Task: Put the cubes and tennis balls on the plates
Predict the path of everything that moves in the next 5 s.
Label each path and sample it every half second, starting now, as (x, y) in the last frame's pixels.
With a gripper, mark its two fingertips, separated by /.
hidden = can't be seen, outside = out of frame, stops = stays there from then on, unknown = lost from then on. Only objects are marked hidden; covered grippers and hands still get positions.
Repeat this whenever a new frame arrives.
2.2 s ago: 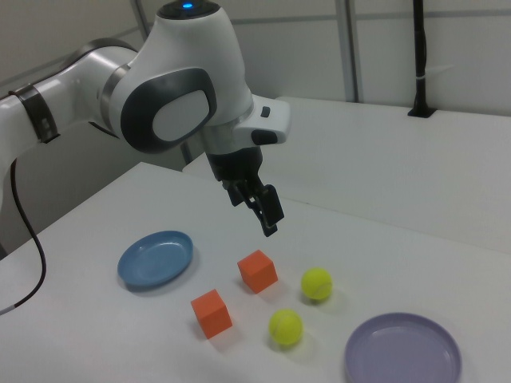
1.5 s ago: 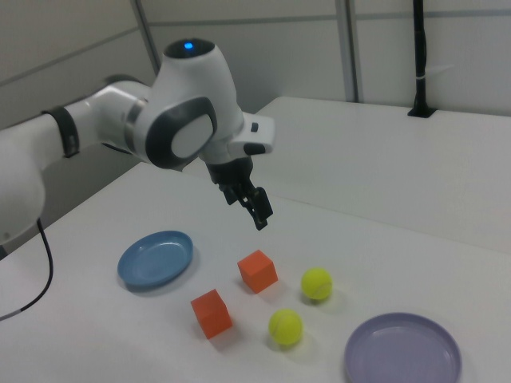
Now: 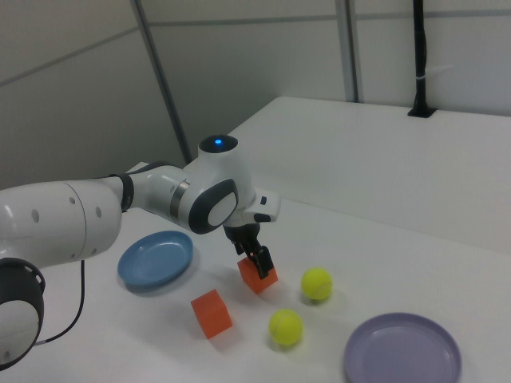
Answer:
orange cube: (257, 271) (244, 257) (226, 246) (187, 248) (148, 251) (150, 255) (152, 260) stops
orange cube: (212, 314) (212, 314) (212, 314) (212, 314) (212, 314) (212, 314) (212, 314) (212, 314) (212, 314) (205, 306) (176, 270)
gripper: (262, 275)/(241, 253) (264, 280)/(249, 264) (218, 241)/(203, 228) (156, 246)/(143, 236) (152, 253)/(138, 244) (151, 243)/(131, 227) (185, 256)/(169, 236) (211, 298)/(198, 275) (214, 316)/(202, 292) (218, 317)/(208, 298) (190, 269)/(179, 255)

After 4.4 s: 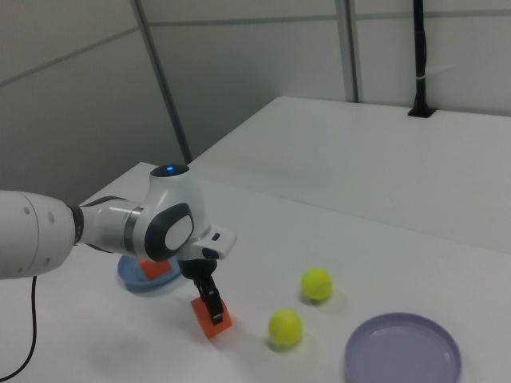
orange cube: (212, 314) (182, 277) (152, 241) (149, 241) (146, 240) stops
yellow tennis ball: (286, 327) (286, 327) (286, 327) (286, 327) (286, 327) (286, 327) (286, 327) (286, 327) (300, 323) (314, 318) (327, 314)
gripper: (217, 321)/(206, 300) (200, 280)/(190, 265) (161, 245)/(150, 232) (156, 244)/(145, 231) (148, 244)/(133, 227) (158, 222)/(142, 202) (235, 260)/(214, 239) (273, 311)/(247, 286) (289, 337)/(264, 312) (296, 339)/(278, 320) (335, 326)/(314, 304)

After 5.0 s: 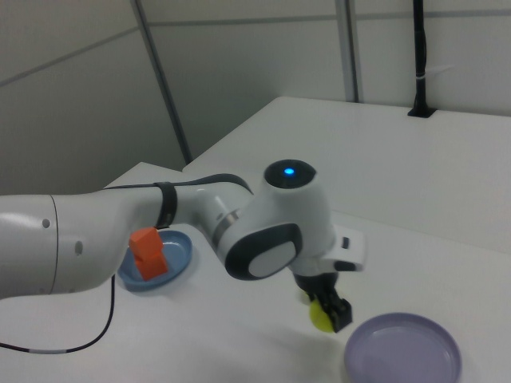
yellow tennis ball: (327, 314) (340, 326) (352, 339) (364, 351) stops
yellow tennis ball: (317, 284) (317, 284) (317, 284) (317, 284) (317, 284) (330, 282) (353, 277) (373, 290) (391, 315) (400, 326) (402, 325)
gripper: (335, 326)/(314, 304) (379, 363)/(357, 337) (384, 334)/(352, 301) (322, 275)/(295, 248) (321, 289)/(295, 263) (326, 300)/(301, 275) (338, 283)/(320, 265) (409, 320)/(389, 294) (407, 342)/(381, 309) (346, 294)/(315, 261) (265, 233)/(237, 208)

